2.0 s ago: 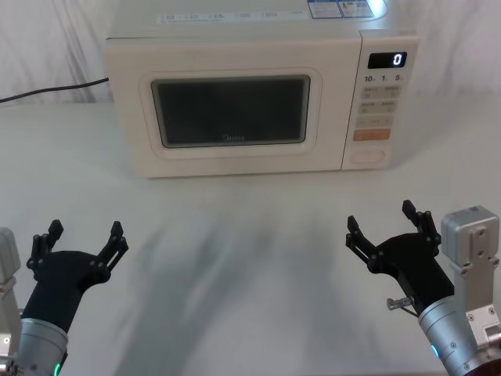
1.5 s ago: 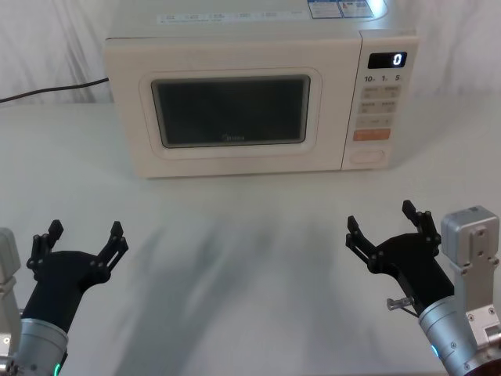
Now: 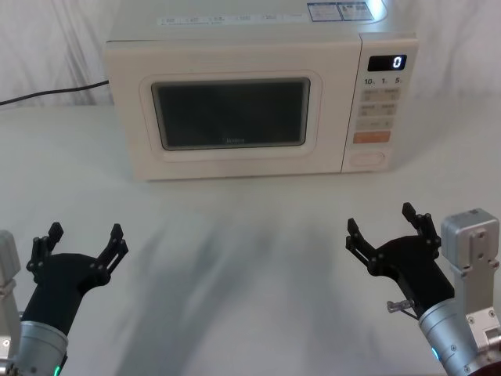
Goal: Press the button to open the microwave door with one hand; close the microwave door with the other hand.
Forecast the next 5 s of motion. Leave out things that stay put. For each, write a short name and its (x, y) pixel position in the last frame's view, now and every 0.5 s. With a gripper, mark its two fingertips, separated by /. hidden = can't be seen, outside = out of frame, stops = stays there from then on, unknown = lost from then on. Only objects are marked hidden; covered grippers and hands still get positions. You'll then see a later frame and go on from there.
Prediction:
right gripper: (351, 219)/(406, 204) (359, 213)/(397, 203) (373, 211)/(387, 208) (376, 212)/(385, 210) (378, 209)/(385, 207) (376, 196)/(383, 195) (374, 183)/(380, 183) (372, 173)/(378, 172) (372, 164)/(378, 163) (371, 156)/(378, 155) (370, 154)/(376, 153)

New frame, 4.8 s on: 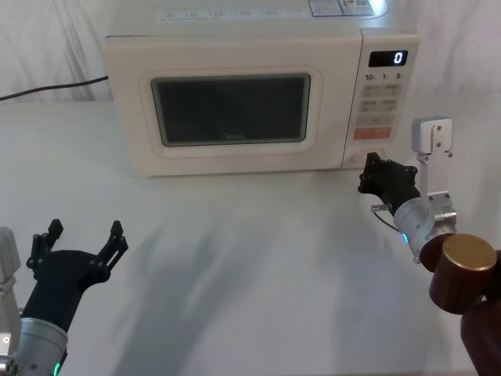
cream microwave door with dark window: (234, 106) (234, 106) (234, 106) (234, 106) (233, 107) (231, 116) (224, 151) (207, 164) (190, 178) (183, 183) (183, 183)
right gripper: (369, 154)/(376, 154) (371, 154)/(377, 153) (371, 153)/(377, 152) (371, 152)/(377, 151) (368, 153)/(375, 152) (365, 154)/(371, 153) (363, 154)/(369, 154) (372, 159)/(378, 158) (381, 163)/(387, 162) (389, 167)/(395, 167) (395, 172)/(402, 171)

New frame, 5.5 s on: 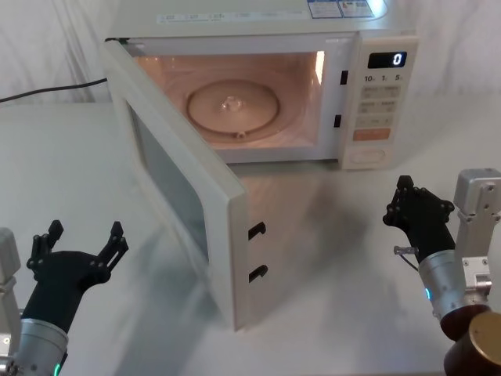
cream microwave door with dark window: (183, 183) (183, 183) (183, 183) (183, 183) (183, 183) (183, 183) (183, 183) (183, 183) (194, 177) (217, 159) (230, 140)
left gripper: (57, 222)/(117, 222) (57, 222)/(116, 223) (58, 223)/(116, 224) (60, 223)/(114, 224) (72, 221)/(101, 222) (84, 217)/(92, 218) (100, 186)/(107, 187) (129, 156)/(136, 157) (162, 134)/(170, 136) (202, 118)/(210, 120) (230, 99)/(237, 100)
right gripper: (402, 177)/(409, 176) (396, 177)/(415, 176) (391, 177)/(421, 176) (385, 177)/(427, 175) (380, 175)/(433, 174) stops

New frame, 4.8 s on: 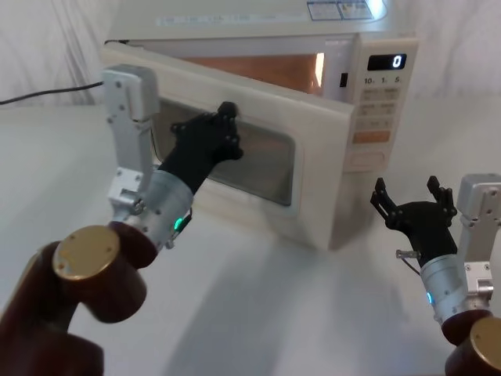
cream microwave door with dark window: (229, 144) (231, 133) (232, 123) (234, 112) (234, 110) stops
left gripper: (225, 103)/(233, 104) (236, 92)/(243, 93) (246, 80)/(253, 81) (257, 69)/(263, 70) (255, 65)/(262, 66) (257, 63)/(264, 64) (257, 65)/(264, 66) (256, 66)/(264, 67) (257, 69)/(264, 70) (258, 75)/(265, 76) (223, 116)/(229, 116)

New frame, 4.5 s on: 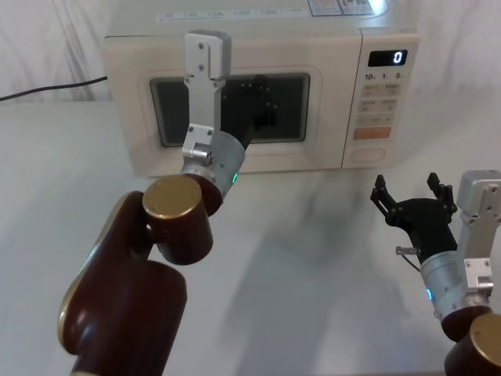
left gripper: (258, 75)/(265, 76) (223, 116)/(229, 116) (189, 155)/(196, 156) (161, 188)/(168, 189) (151, 194)/(166, 195) (145, 193)/(171, 193) (138, 193)/(178, 194) (131, 196)/(186, 196) stops

